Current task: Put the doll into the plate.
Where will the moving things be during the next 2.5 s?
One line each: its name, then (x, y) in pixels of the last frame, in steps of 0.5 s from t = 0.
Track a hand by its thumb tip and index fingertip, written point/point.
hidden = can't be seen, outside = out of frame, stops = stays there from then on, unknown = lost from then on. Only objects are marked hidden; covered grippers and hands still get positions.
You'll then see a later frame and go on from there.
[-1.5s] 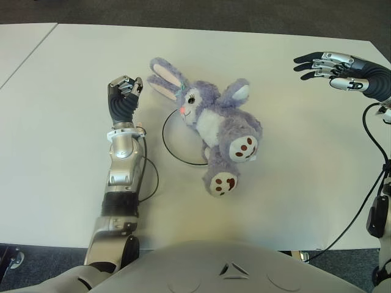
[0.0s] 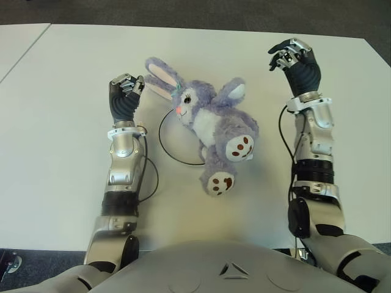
right robot hand: (271, 65)/(269, 52) (257, 79)/(262, 63) (253, 76)/(258, 61) (252, 76)/(258, 68) (253, 87)/(259, 79) (254, 94)/(259, 85)

